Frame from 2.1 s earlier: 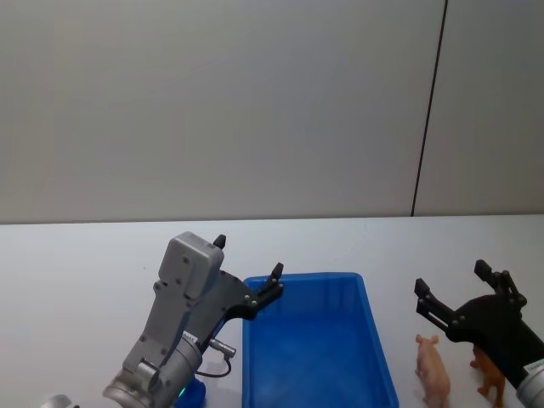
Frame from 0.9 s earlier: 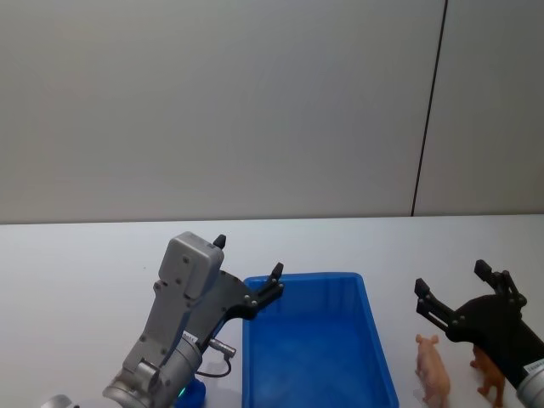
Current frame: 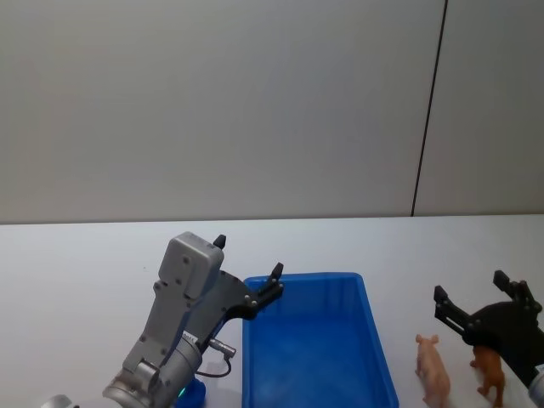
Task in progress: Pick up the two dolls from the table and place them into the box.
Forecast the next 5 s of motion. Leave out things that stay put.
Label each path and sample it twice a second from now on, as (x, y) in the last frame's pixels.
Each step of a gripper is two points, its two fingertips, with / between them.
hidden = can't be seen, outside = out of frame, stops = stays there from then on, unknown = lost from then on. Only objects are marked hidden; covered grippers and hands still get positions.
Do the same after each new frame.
brown toy lion: (489, 363) (489, 363) (489, 363) (489, 363) (489, 360) (484, 336) (460, 298) (401, 289) (334, 349) (342, 365) (342, 363)
robot's right gripper: (439, 293)/(495, 278) (457, 316)/(513, 304) (471, 346)/(528, 336) (468, 371)/(519, 361) (473, 380)/(498, 375) (478, 358)/(494, 355) (452, 320)/(467, 314) (395, 309)/(409, 301) (336, 322)/(358, 304) (334, 325)/(376, 296) (370, 317)/(420, 293)

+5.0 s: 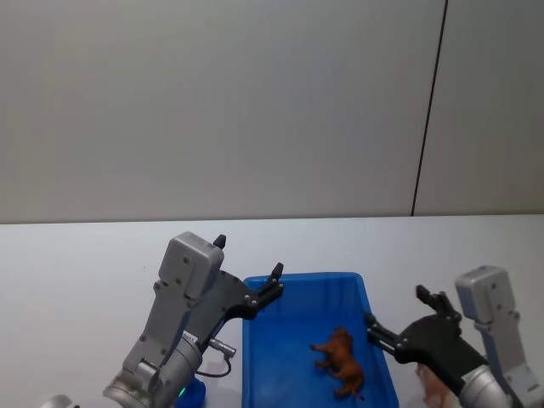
pink toy pig: (433, 372) (433, 372) (433, 372) (431, 370) (429, 367) (428, 332) (400, 301) (358, 326) (341, 367) stops
robot's right gripper: (368, 317)/(418, 293) (398, 328)/(451, 308) (403, 354)/(456, 335) (408, 374)/(450, 361) (419, 379)/(439, 373) (417, 348)/(438, 341) (390, 318)/(409, 309) (344, 319)/(363, 307) (331, 324)/(371, 301) (366, 315)/(415, 295) (403, 310)/(456, 294)

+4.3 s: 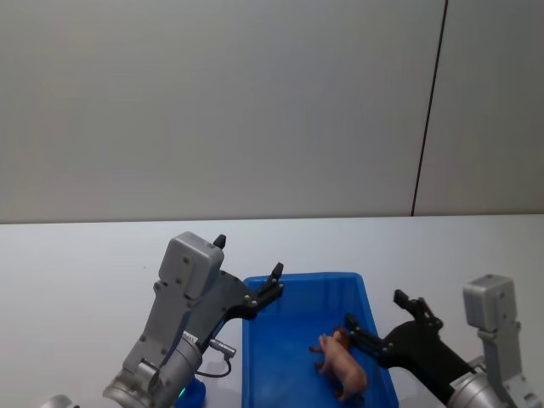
blue pawn-shaped toy: (188, 391) (188, 391) (188, 391) (188, 391) (188, 391) (188, 391) (188, 391) (186, 390) (182, 386) (187, 352) (216, 311)
robot's left gripper: (221, 237)/(276, 264) (221, 237)/(276, 264) (216, 243)/(270, 270) (192, 260)/(246, 285) (166, 284)/(220, 308) (152, 316)/(204, 338) (149, 342)/(200, 363) (158, 361)/(197, 377) (169, 371)/(187, 378) (176, 335)/(189, 340) (208, 291)/(218, 295)
robot's right gripper: (348, 319)/(394, 296) (393, 311)/(445, 294) (412, 309)/(466, 295) (418, 309)/(472, 295) stops

